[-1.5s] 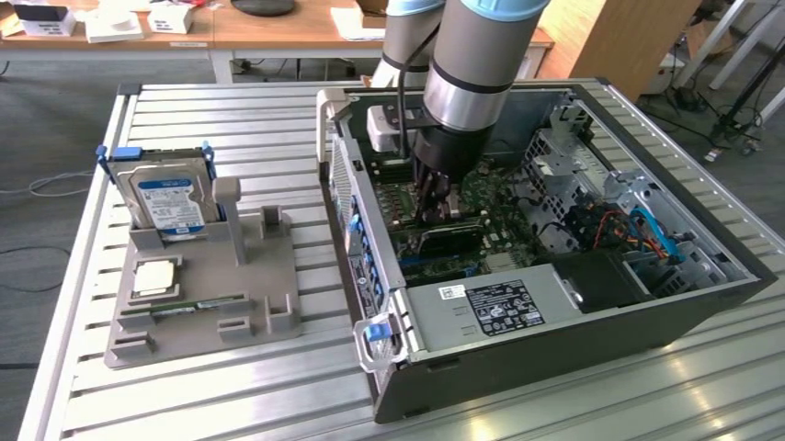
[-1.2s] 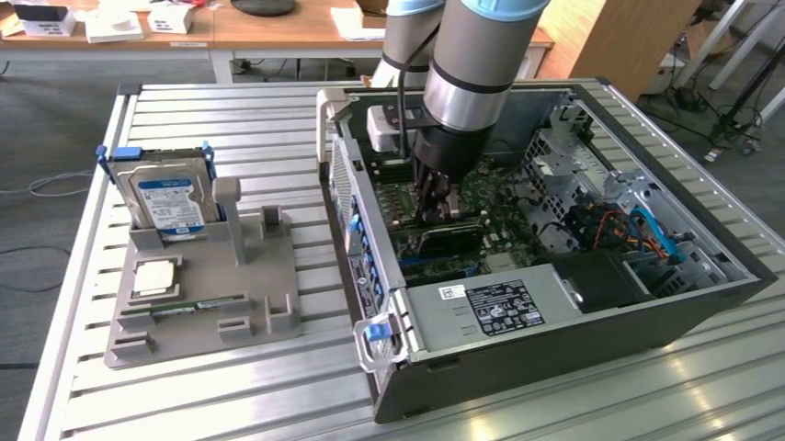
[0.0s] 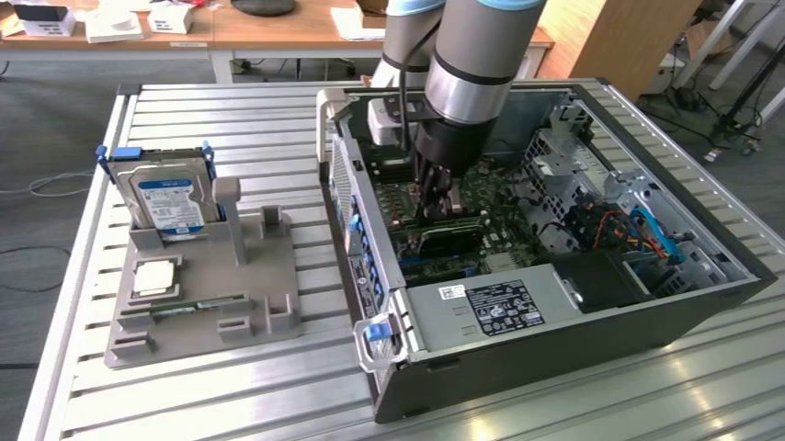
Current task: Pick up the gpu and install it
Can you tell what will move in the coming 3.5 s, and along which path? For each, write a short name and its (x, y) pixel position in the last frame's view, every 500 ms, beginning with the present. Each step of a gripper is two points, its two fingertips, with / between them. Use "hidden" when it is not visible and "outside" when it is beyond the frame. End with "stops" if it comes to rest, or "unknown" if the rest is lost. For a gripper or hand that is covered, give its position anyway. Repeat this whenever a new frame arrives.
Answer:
gripper: (423, 218)/(423, 219) (424, 215)/(424, 215) (425, 210)/(425, 210) (426, 206)/(426, 206) (427, 203)/(427, 203) (428, 203)/(428, 203) (435, 202)/(435, 202) (440, 201)/(440, 202)

